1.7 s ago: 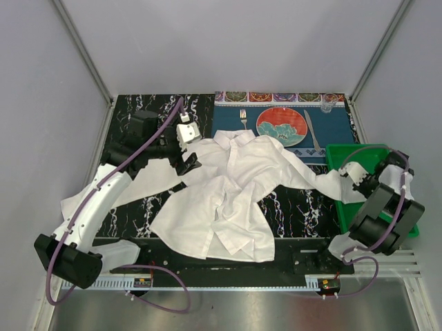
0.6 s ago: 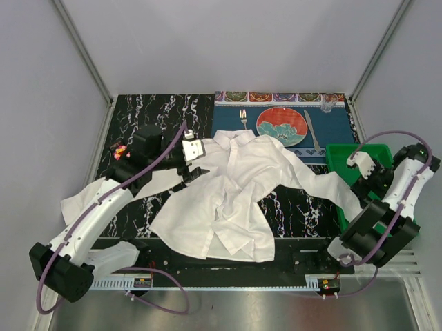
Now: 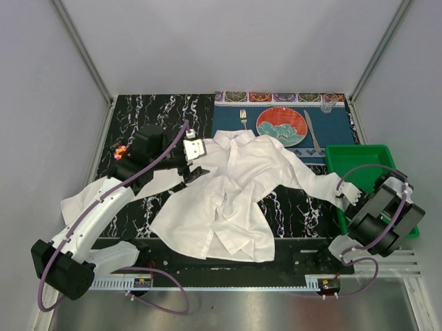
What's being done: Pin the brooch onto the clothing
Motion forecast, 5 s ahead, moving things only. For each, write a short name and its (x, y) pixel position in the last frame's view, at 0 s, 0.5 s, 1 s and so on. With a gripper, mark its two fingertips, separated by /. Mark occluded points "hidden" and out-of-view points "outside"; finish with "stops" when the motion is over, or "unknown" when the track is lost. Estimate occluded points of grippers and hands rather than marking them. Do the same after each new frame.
white long-sleeved shirt: (220, 191) (216, 191) (214, 190) (212, 190) stops
robot's left gripper: (204, 146)/(210, 171) (206, 145)/(212, 169) (247, 150)/(251, 177) (274, 161)/(285, 187) (291, 159)/(303, 181) (294, 172)/(296, 175) (273, 162)/(273, 162) (259, 161)/(259, 161) (257, 158)/(257, 158) (252, 151)/(252, 151) (252, 150)/(252, 150)
robot's right gripper: (362, 230)/(369, 215) (377, 179)/(377, 179) (299, 165)/(299, 165) (291, 180)/(291, 180) (292, 178)/(292, 178) (295, 179)/(295, 179) (286, 182)/(298, 170) (289, 189)/(299, 164) (285, 193)/(295, 166) (275, 184)/(284, 158) (257, 175)/(262, 156)

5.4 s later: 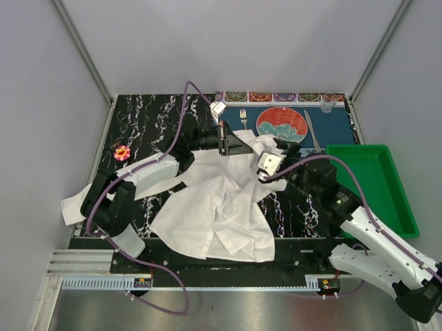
white long-sleeved shirt: (209, 190) (209, 190) (211, 190) (219, 189) (227, 189) (229, 191) stops
robot's left gripper: (252, 149)/(252, 149) (252, 149)/(252, 149) (245, 149)/(248, 151) (234, 151)/(238, 157) (223, 157)/(227, 163) (213, 165)/(219, 171) (197, 176)/(202, 189) (190, 192)/(189, 209) (241, 231)/(232, 243) (281, 243)/(272, 251) (278, 253)/(267, 258)
robot's right gripper: (262, 159)/(273, 138) (272, 148)/(272, 148) (308, 141)/(308, 141) (363, 154)/(363, 154) (416, 174)/(416, 174) (412, 203)/(412, 203) (409, 198)/(431, 194) (367, 175)/(389, 161) (293, 179)/(301, 174) (291, 185)/(298, 183) (292, 188)/(298, 186)

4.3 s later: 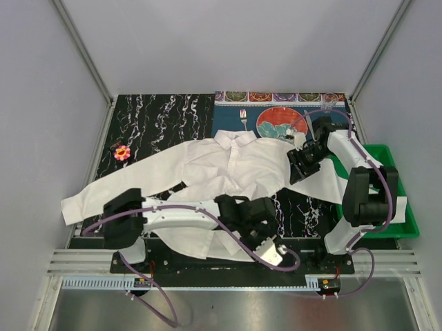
white long-sleeved shirt: (229, 192) (229, 193) (229, 193) (229, 194) (231, 202) (232, 205) (232, 205) (232, 206) (232, 206) (232, 203) (233, 200)
robot's left gripper: (269, 243)/(259, 253) (280, 251)/(267, 257) (272, 257)/(269, 258) (280, 267)/(280, 267) (291, 289)/(278, 290) (232, 185)/(227, 200) (193, 132)/(200, 141) (197, 137)/(204, 145) (198, 147)/(200, 149) (198, 143)/(198, 143) (187, 132)/(195, 138)
robot's right gripper: (291, 183)/(298, 180) (292, 188)/(298, 186) (292, 189)/(299, 187) (294, 190)/(300, 188) (296, 189)/(302, 187) (298, 180)/(306, 177) (302, 157)/(315, 151) (301, 162)/(312, 157) (304, 163)/(307, 162) (307, 156)/(307, 156) (305, 146)/(316, 140)

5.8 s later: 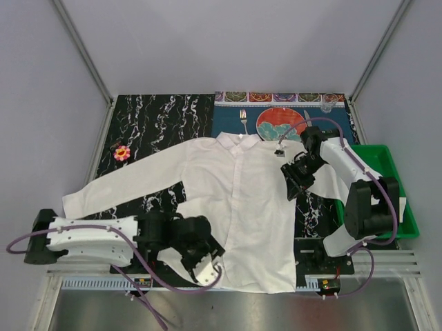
robot's left gripper: (219, 253)/(206, 268) (270, 272)/(257, 297) (262, 264)/(252, 284) (240, 269)/(227, 284) (233, 268)/(222, 280) (235, 278)/(233, 280) (236, 255)/(226, 272) (194, 153)/(209, 175) (176, 158)/(187, 168) (182, 163)/(192, 165) (182, 165)/(191, 166)
robot's right gripper: (289, 199)/(293, 197) (292, 206)/(295, 204) (295, 212)/(298, 210) (299, 214)/(301, 211) (300, 214)/(303, 211) (300, 214)/(303, 211) (299, 211)/(302, 207) (290, 188)/(301, 174) (270, 201)/(274, 192) (222, 224)/(222, 220) (204, 252)/(204, 248)

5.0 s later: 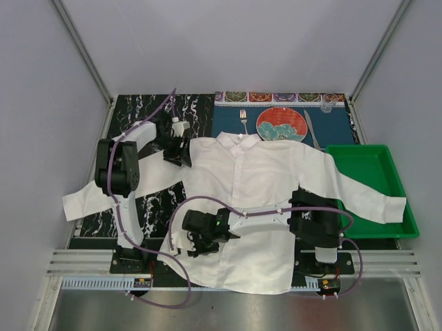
robot's left gripper: (182, 165)/(191, 165) (183, 163)/(187, 163) (182, 157)/(187, 157) (174, 156)/(186, 158) (171, 159)/(182, 161) (172, 159)/(183, 161) (172, 158)/(183, 161) (172, 159)/(183, 162) (168, 159)/(180, 165) (140, 127)/(163, 135) (128, 140)/(149, 140)
robot's right gripper: (205, 253)/(204, 250) (205, 255)/(204, 252) (206, 256)/(205, 253) (215, 263)/(210, 256) (217, 279)/(207, 260) (208, 275)/(204, 268) (207, 270)/(207, 270) (221, 284)/(217, 276) (221, 247)/(216, 222) (241, 169)/(255, 150) (260, 179)/(275, 167)

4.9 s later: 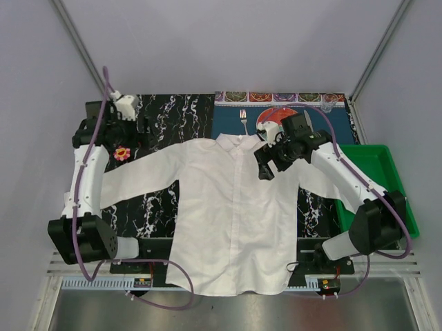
robot's left gripper: (136, 139)/(157, 142) (103, 152)/(124, 146) (106, 157)/(127, 150) (109, 153)/(126, 147) (114, 153)/(130, 148) (113, 152)/(128, 148) (112, 154)/(128, 149) (112, 154)/(128, 149) (112, 155)/(128, 150) (113, 156)/(126, 152) (113, 154)/(122, 152)
robot's right gripper: (260, 177)/(275, 164) (255, 168)/(270, 157) (252, 172)/(267, 163) (252, 173)/(267, 164) (253, 174)/(268, 166) stops

